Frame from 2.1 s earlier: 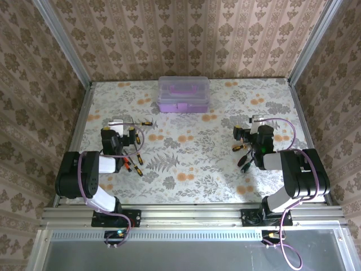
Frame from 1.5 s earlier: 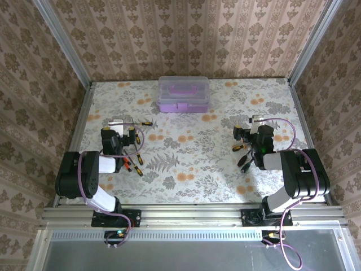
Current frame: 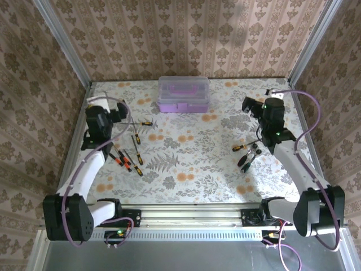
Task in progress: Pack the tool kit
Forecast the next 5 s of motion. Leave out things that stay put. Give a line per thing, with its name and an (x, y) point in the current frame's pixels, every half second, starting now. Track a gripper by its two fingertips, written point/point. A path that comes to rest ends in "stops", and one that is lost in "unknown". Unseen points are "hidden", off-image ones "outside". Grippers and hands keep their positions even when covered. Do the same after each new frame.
purple toolbox with clear lid: (183, 95) (183, 95) (183, 95) (186, 95) (196, 100) (200, 102) (199, 103) (197, 104) (196, 115) (192, 141) (193, 145)
robot's left gripper: (98, 106)/(119, 101) (108, 110)/(119, 99) (143, 89)/(156, 82) (161, 96)/(174, 92) (190, 122)/(205, 124) (159, 98)/(179, 100) (152, 108)/(173, 110) (146, 111)/(167, 112) (146, 111)/(167, 113) (155, 116)/(175, 119) (167, 121)/(187, 126)
robot's right gripper: (250, 99)/(270, 105) (241, 121)/(256, 131) (233, 116)/(246, 127) (231, 112)/(245, 122) (237, 110)/(251, 120) (218, 106)/(232, 117) (209, 93)/(222, 106) (205, 98)/(216, 106) (204, 106)/(216, 110) (199, 128)/(210, 128) (214, 124)/(228, 126)

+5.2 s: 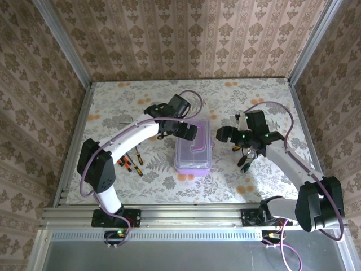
purple toolbox with clear lid: (193, 147) (193, 147) (192, 143) (191, 142) (190, 141) (190, 140) (189, 138) (188, 136) (187, 134) (187, 133) (186, 129)
robot's left gripper: (172, 128)/(191, 134) (177, 134)/(195, 140) (178, 129)/(190, 132) (174, 126)/(192, 131) (178, 133)/(192, 139) (176, 131)/(189, 135) (174, 128)/(187, 131) (173, 127)/(186, 130) (173, 126)/(185, 129) (173, 124)/(186, 127) (172, 120)/(185, 123)
robot's right gripper: (217, 135)/(231, 139) (215, 141)/(225, 146) (209, 137)/(216, 144) (207, 136)/(213, 143) (210, 129)/(217, 136) (208, 135)/(215, 143) (204, 132)/(208, 142) (202, 132)/(204, 142) (201, 130)/(203, 140) (202, 127)/(204, 138) (214, 110)/(213, 118)

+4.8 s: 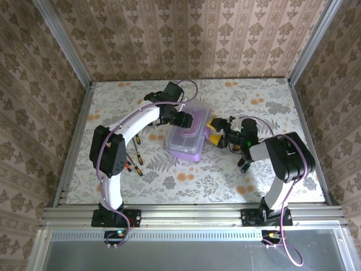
purple toolbox with clear lid: (189, 130) (186, 129) (188, 130) (193, 132) stops
robot's left gripper: (174, 123)/(187, 126) (172, 120)/(185, 123) (175, 121)/(188, 124) (179, 124)/(192, 126) (180, 125)/(192, 124) (182, 125)/(193, 124) (182, 125)/(193, 123) (174, 118)/(189, 116) (156, 119)/(173, 116) (147, 122)/(166, 120) (147, 122)/(165, 119)
robot's right gripper: (206, 123)/(208, 135) (215, 118)/(216, 127) (217, 130)/(223, 138) (214, 129)/(222, 137) (207, 130)/(215, 138) (206, 127)/(213, 134) (199, 124)/(206, 131) (198, 123)/(205, 130) (194, 116)/(202, 123) (182, 112)/(190, 118) (182, 112)/(191, 118)

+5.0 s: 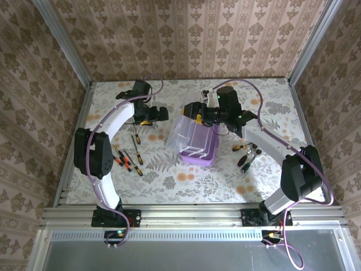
purple toolbox with clear lid: (194, 132) (194, 132) (194, 132) (194, 132) (194, 132) (193, 132) (191, 133) (188, 134) (188, 136) (189, 137) (188, 139)
robot's left gripper: (147, 122)/(165, 119) (147, 121)/(165, 118) (134, 102)/(156, 101) (177, 96)/(198, 107) (179, 105)/(198, 118) (180, 113)/(194, 124) (180, 114)/(191, 122) (168, 113)/(180, 118) (153, 132)/(165, 133) (148, 143)/(160, 140) (137, 145)/(152, 140)
robot's right gripper: (182, 112)/(191, 118) (190, 110)/(200, 115) (226, 117)/(236, 124) (224, 133)/(234, 139) (218, 134)/(227, 140) (213, 138)/(222, 143) (212, 140)/(219, 143) (213, 137)/(218, 139) (216, 134)/(222, 136) stops

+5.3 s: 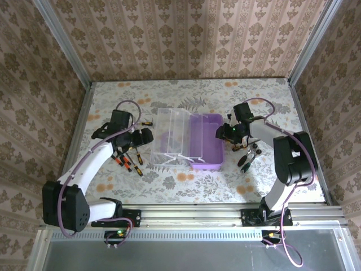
green-handled ratchet wrench: (250, 161) (250, 161) (250, 161) (250, 161) (250, 161) (252, 162) (253, 163) (255, 162) (253, 156) (250, 150) (243, 144)
robot's left gripper: (134, 144)/(150, 138) (127, 105)/(146, 98) (158, 110)/(172, 104) (165, 112)/(178, 108) (168, 115)/(182, 111) (170, 114)/(182, 110) (171, 115)/(183, 110) (172, 117)/(184, 112) (172, 118)/(185, 113) (171, 120)/(184, 116) (163, 117)/(176, 112)
robot's right gripper: (217, 137)/(223, 139) (221, 121)/(231, 125) (249, 136)/(262, 141) (255, 153)/(265, 158) (252, 155)/(258, 159) (252, 159)/(256, 161) (254, 159)/(256, 161) (256, 158)/(257, 159) (259, 154)/(260, 155) (256, 150)/(257, 150) (247, 135)/(248, 136)

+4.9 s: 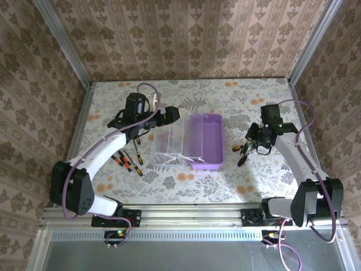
green-handled ratchet wrench: (248, 145) (226, 143) (213, 144) (206, 147) (204, 147) stops
robot's left gripper: (165, 118)/(179, 114) (152, 113)/(165, 107) (150, 113)/(164, 106) (150, 113)/(164, 106) (150, 113)/(164, 106) (150, 113)/(164, 106) (166, 118)/(181, 115) (174, 121)/(189, 121) (173, 121)/(188, 121) stops
robot's right gripper: (250, 137)/(251, 138) (228, 132)/(229, 133) (209, 134)/(210, 134) (205, 141)/(206, 141) (203, 140)/(207, 141) (205, 134)/(211, 135) (238, 122)/(248, 126) (258, 149)/(268, 156) (251, 150)/(258, 156) (247, 153)/(251, 155) (250, 153)/(251, 154)

